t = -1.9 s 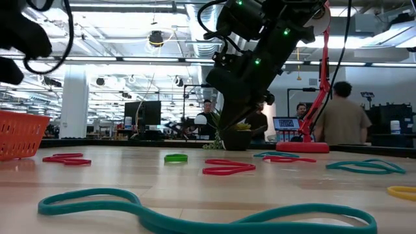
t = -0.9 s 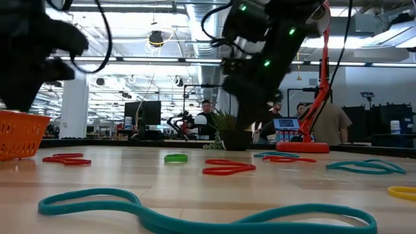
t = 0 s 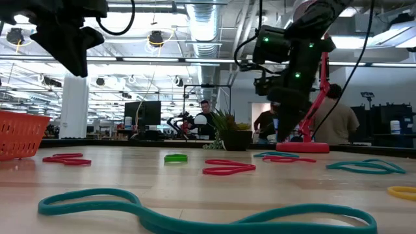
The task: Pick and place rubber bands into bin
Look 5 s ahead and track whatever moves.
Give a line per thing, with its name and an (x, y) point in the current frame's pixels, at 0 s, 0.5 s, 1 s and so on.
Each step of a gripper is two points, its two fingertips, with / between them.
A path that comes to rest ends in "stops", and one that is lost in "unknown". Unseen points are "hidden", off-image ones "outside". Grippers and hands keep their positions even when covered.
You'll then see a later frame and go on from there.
teal rubber band: (276, 155) (276, 155) (252, 134) (213, 109) (181, 100) (172, 108) (174, 114) hidden hidden hidden hidden
robot's left gripper: (86, 76)/(81, 75) (87, 77)/(82, 76) (98, 75)/(94, 75) (154, 14)/(152, 10) (176, 61)/(173, 57) (183, 77)/(182, 77) (153, 83)/(153, 83) outside outside (8, 77)/outside (9, 75)/outside
robot's right gripper: (277, 141)/(278, 140) (279, 162)/(281, 161) (256, 136)/(256, 136) (189, 71)/(189, 71) (178, 64)/(178, 64) (181, 71)/(181, 71) (189, 88)/(191, 90) (193, 95)/(196, 97) stops

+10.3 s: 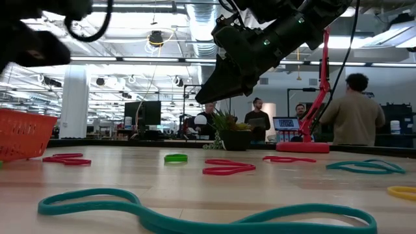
green rubber band: (1, 164) (1, 164) (1, 164) (2, 158) (4, 148) (2, 73) hidden hidden hidden hidden hidden
robot's left gripper: outside outside (34, 120)/(4, 118) (6, 176)/outside (1, 163)/outside (15, 55)/(15, 55) outside outside outside outside outside

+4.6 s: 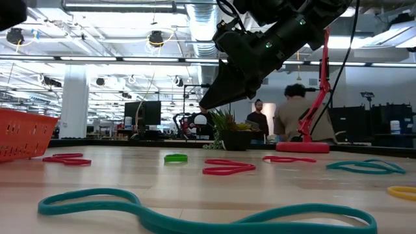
robot's left gripper: outside outside outside outside outside outside outside outside (51, 62)/(40, 67) (100, 7)/(100, 6) (122, 45)/(123, 42)
robot's right gripper: (201, 106)/(204, 108) (201, 107)/(204, 108) (201, 108)/(204, 109) (201, 108)/(204, 109) (201, 108)/(204, 109) (201, 108)/(204, 109) (202, 108)/(204, 109) (202, 108)/(204, 109) (212, 115)/(213, 116) (293, 142)/(293, 141) (280, 149)/(281, 149)

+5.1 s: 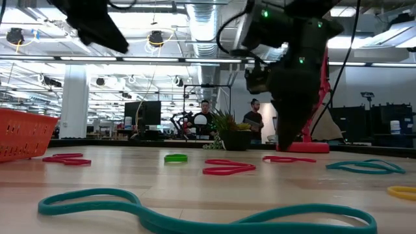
red rubber band: (289, 159) (291, 159) (290, 158) (289, 159) (247, 135) (208, 117) (189, 114) (176, 94) (185, 107) (183, 109) (182, 111)
green rubber band: (176, 158) (176, 158) (176, 158) (176, 158) (176, 158) (178, 158) (182, 159) stops
robot's left gripper: (128, 51)/(128, 47) (150, 77)/(150, 74) (177, 92)/(178, 88) (179, 93)/(180, 89) (182, 87)/(182, 84) (190, 66)/(186, 65) (189, 64)/(184, 62) (176, 71)/(172, 71) (177, 78)/(176, 78) (177, 85)/(172, 85) (184, 68)/(175, 66)
robot's right gripper: (282, 152)/(283, 152) (283, 166)/(284, 166) (282, 165)/(283, 165) (278, 166)/(279, 165) (229, 121)/(229, 121) (191, 82)/(191, 82) (183, 68)/(183, 68) (178, 58)/(178, 59) (180, 60)/(180, 60) (183, 67)/(183, 67) (178, 61)/(179, 62)

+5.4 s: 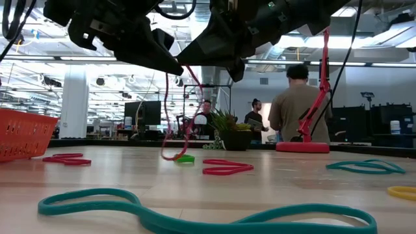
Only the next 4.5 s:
red rubber band: (181, 113) (170, 124) (57, 91) hidden hidden hidden hidden hidden hidden hidden
red rubber band: (67, 159) (67, 159) (67, 159) (67, 159) (67, 159) (67, 159) (67, 159) (65, 150) (58, 112) hidden
robot's left gripper: (180, 70)/(179, 70) (171, 77)/(171, 77) (26, 55)/(26, 55) outside (65, 56)/(54, 54) (81, 110)/(68, 110) (75, 164)/(60, 166) (45, 161)/(44, 161) (35, 56)/(35, 56) outside
robot's right gripper: (179, 62)/(179, 63) (182, 67)/(185, 74) (192, 83)/(194, 89) (192, 82)/(194, 88) (191, 82)/(193, 88) (189, 79)/(192, 85) (190, 81)/(193, 87) (190, 82)/(193, 88) (194, 88)/(196, 93) (195, 89)/(197, 94)

